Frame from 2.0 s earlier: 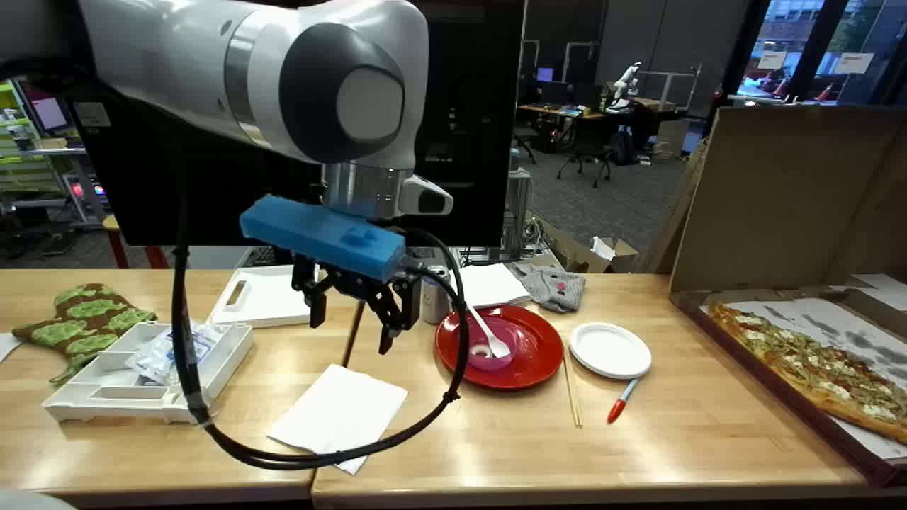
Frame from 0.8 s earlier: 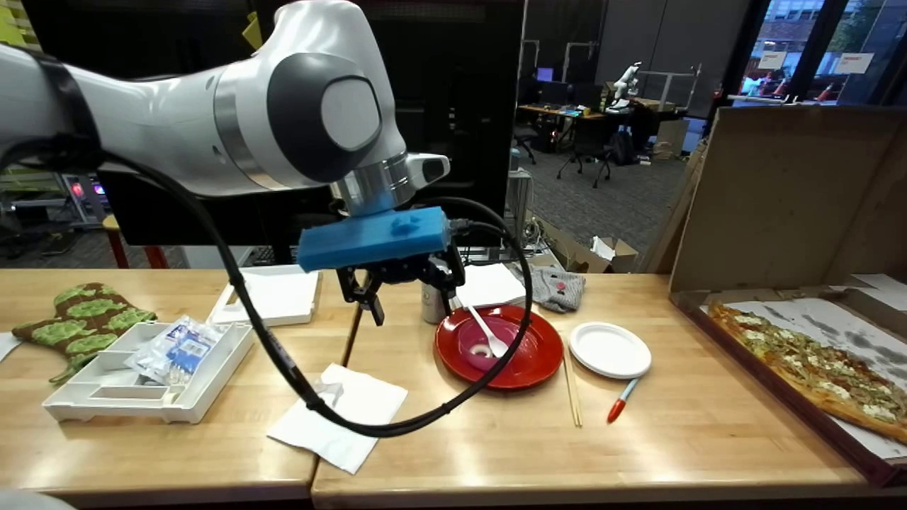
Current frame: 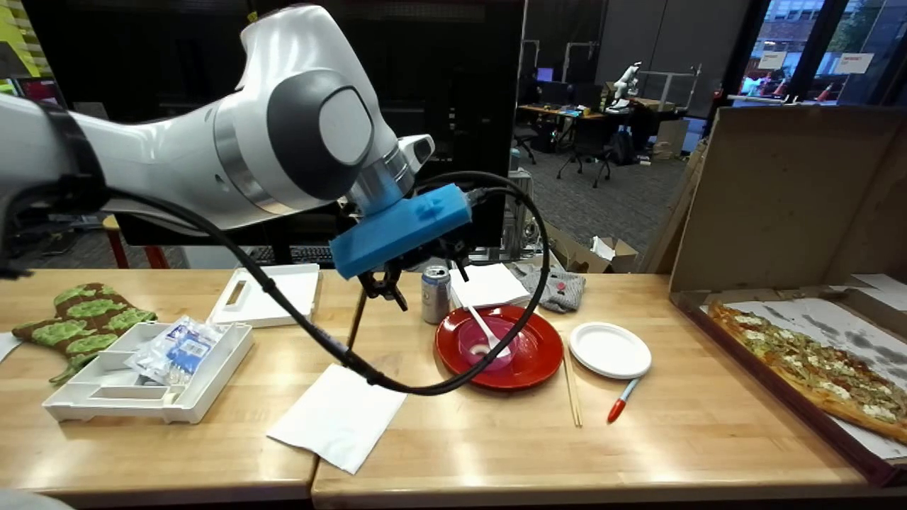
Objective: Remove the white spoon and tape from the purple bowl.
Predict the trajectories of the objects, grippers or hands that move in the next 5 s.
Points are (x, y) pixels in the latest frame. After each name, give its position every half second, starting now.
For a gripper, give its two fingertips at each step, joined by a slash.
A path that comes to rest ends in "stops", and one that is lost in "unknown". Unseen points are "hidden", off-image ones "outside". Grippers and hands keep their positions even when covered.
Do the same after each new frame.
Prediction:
gripper: (465, 281)/(409, 307) (441, 262)/(394, 292) (438, 267)/(393, 293) (447, 273)/(403, 298) (438, 273)/(393, 291) (449, 276)/(404, 285) (477, 283)/(435, 290) (476, 299)/(439, 311) (484, 286)/(448, 302) (487, 287)/(452, 304) (483, 296)/(448, 311)

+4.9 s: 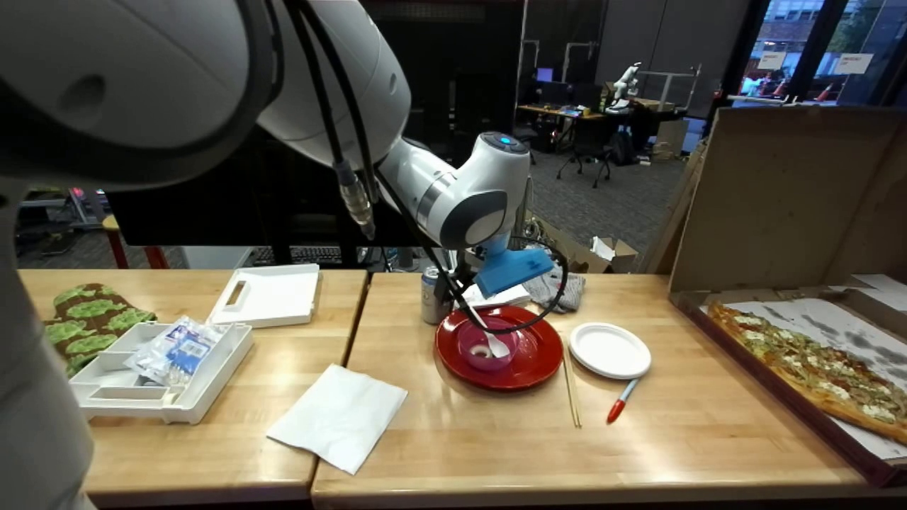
white plastic spoon: (486, 331) (486, 331) (486, 331) (486, 331) (486, 331) (487, 331) (495, 329) (500, 325) (495, 312) (473, 304) (443, 320)
small roll of tape: (480, 353) (480, 353) (480, 353) (480, 353) (480, 353) (480, 353) (490, 354) (499, 354) stops
gripper: (484, 295)/(449, 310) (481, 296)/(447, 311) (476, 290)/(443, 306) (484, 290)/(451, 306) (490, 301)/(457, 316) (487, 309)/(467, 318) (480, 310)/(476, 312) (480, 308)/(476, 310) (477, 291)/(474, 293) (444, 294)/(442, 297) (406, 330)/(404, 333)

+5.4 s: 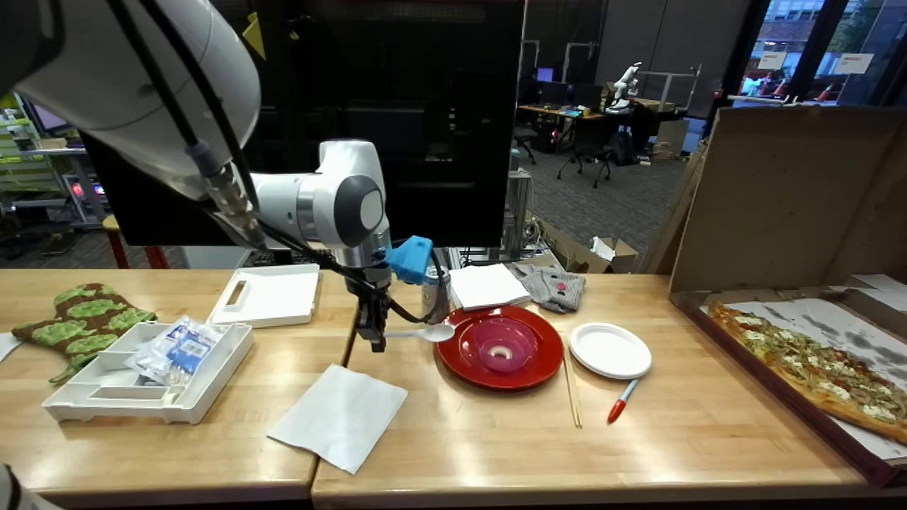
white plastic spoon: (419, 333) (396, 337) (383, 361) stops
gripper: (381, 348)/(380, 351) (361, 358)/(361, 361) (354, 359)/(353, 368) (357, 336)/(356, 358) (405, 288)/(393, 319) (458, 264)/(433, 292) (503, 267)/(469, 286) (533, 299)/(496, 315) (526, 315)/(489, 330) (511, 318)/(474, 331) (509, 320)/(473, 334)

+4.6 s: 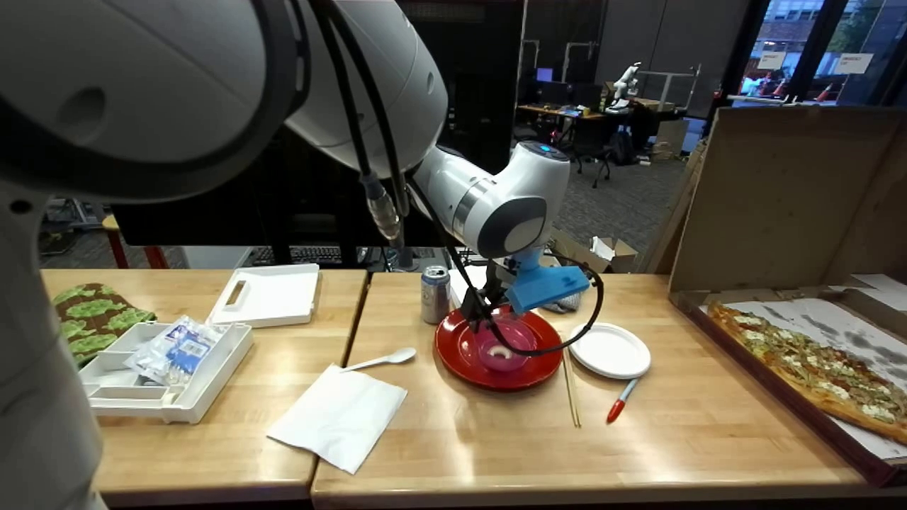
gripper: (511, 318)/(474, 331) (509, 322)/(472, 335) (508, 333)/(472, 344) (511, 339)/(476, 350) (513, 336)/(479, 346) (515, 332)/(482, 343) (517, 326)/(484, 337) (519, 323)/(487, 334) (524, 332)/(491, 342) (526, 341)/(495, 351) (526, 342)/(496, 353)

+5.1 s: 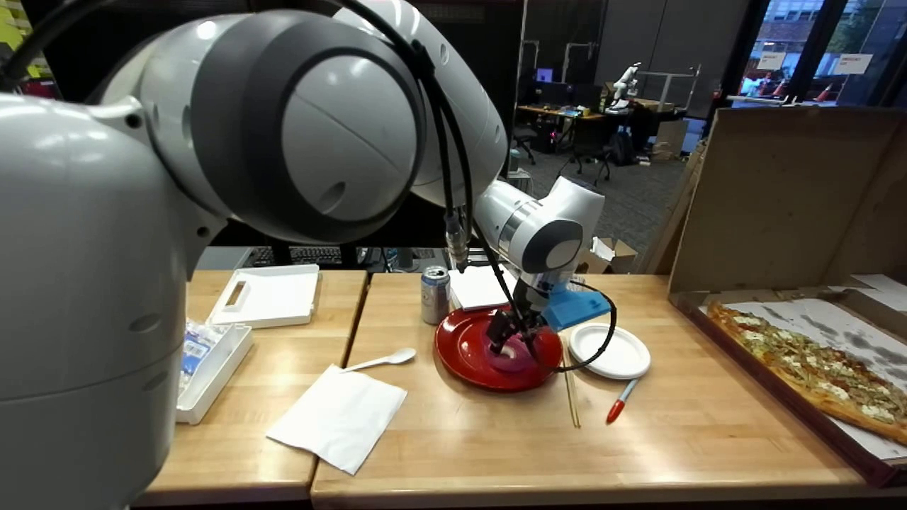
small roll of tape: (506, 351) (499, 355) (492, 359) (486, 363) (485, 363) (485, 363) (486, 362) (489, 360) (492, 358) (496, 352) (499, 342)
purple bowl: (513, 344) (506, 347) (499, 350) (492, 353) stops
gripper: (525, 342)/(495, 354) (518, 347)/(488, 361) (513, 351)/(482, 366) (508, 350)/(478, 366) (502, 348)/(472, 363) (498, 347)/(468, 362) (498, 349)/(471, 363) (498, 355)/(477, 367) (496, 356)/(480, 364) (498, 348)/(483, 357) (500, 339)/(485, 349)

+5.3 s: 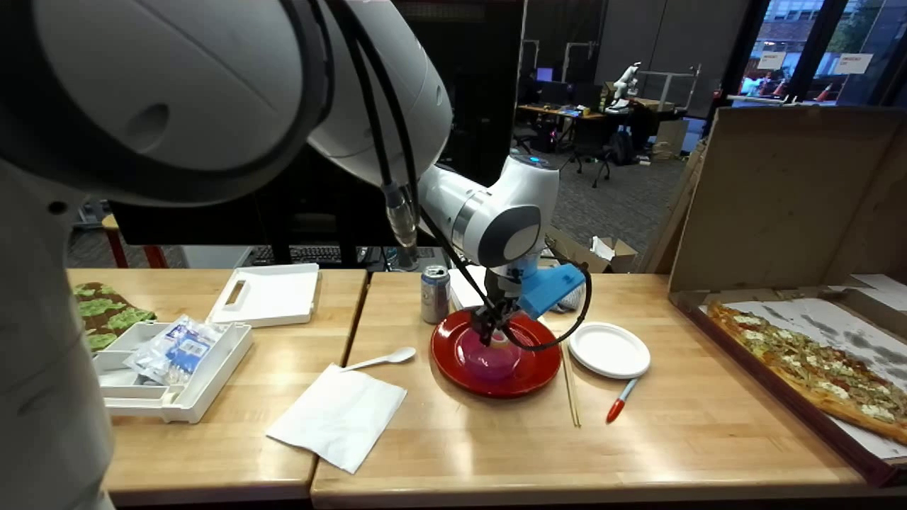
small roll of tape: (500, 336) (487, 332) (468, 351) (450, 370) (432, 380) (411, 389) (389, 387) (379, 399) (373, 416) (372, 423) (372, 423)
gripper: (500, 333)/(485, 344) (489, 325)/(476, 339) (467, 336)/(457, 353) (449, 364)/(440, 383) (431, 374)/(425, 394) (408, 385)/(405, 406) (384, 382)/(383, 402) (370, 393)/(371, 412) (363, 399)/(367, 422) (359, 393)/(365, 426) (368, 362)/(369, 400)

